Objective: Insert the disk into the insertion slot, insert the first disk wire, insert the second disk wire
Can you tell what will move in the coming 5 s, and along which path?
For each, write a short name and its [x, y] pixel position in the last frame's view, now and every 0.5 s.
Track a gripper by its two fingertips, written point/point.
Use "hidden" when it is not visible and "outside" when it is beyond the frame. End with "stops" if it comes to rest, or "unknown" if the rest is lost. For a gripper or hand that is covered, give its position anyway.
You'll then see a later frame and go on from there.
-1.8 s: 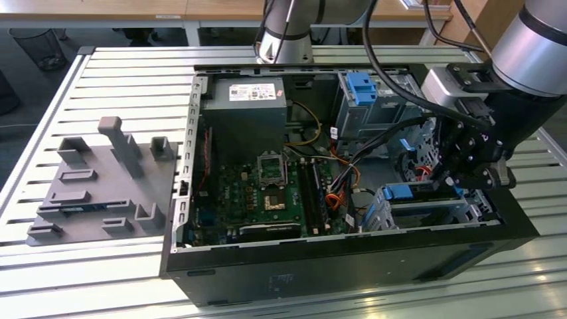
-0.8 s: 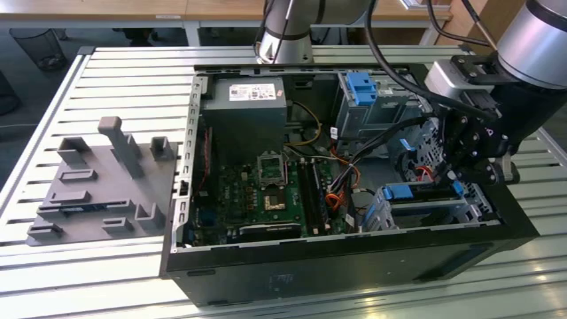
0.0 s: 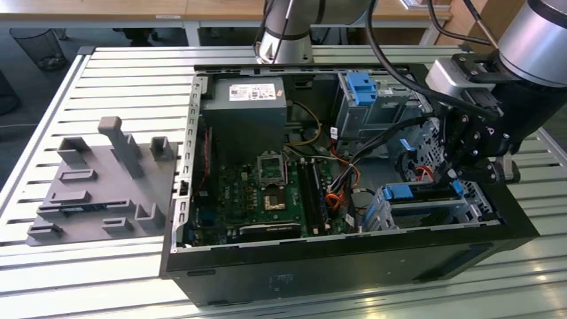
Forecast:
gripper: [441, 180]/[441, 180] [442, 179]/[442, 179] [442, 178]/[443, 179] [443, 178]/[443, 178] [443, 177]/[444, 177] [445, 175]/[445, 176] [448, 172]/[448, 172] [452, 166]/[453, 166] [452, 164]/[453, 164] [444, 165]/[444, 165] [437, 165]/[438, 165]

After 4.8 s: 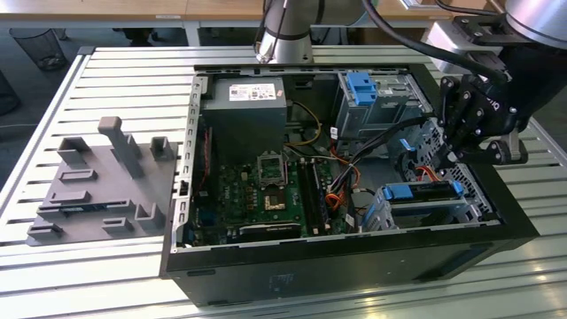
gripper: [440, 165]/[440, 165] [436, 165]/[436, 166] [427, 165]/[427, 166] [420, 163]/[420, 164] [416, 157]/[416, 158] [415, 156]/[415, 157] [412, 151]/[413, 153] [407, 146]/[413, 158] [406, 148]/[411, 160] stops

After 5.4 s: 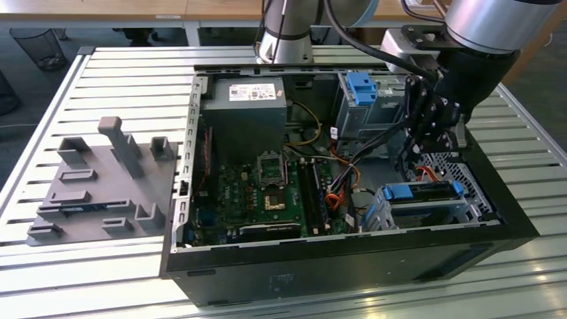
black disk data cable with blue connector: [401, 159] [402, 160] [402, 161] [403, 162] [404, 165] [405, 167] [406, 169] [408, 171] stops
gripper: [407, 155]/[408, 158] [408, 155]/[409, 158] [408, 154]/[409, 157] [409, 157]/[411, 160] [412, 161]/[413, 164] [414, 167]/[415, 170] [415, 170]/[416, 173] [417, 173]/[418, 176] [419, 177]/[420, 180] stops

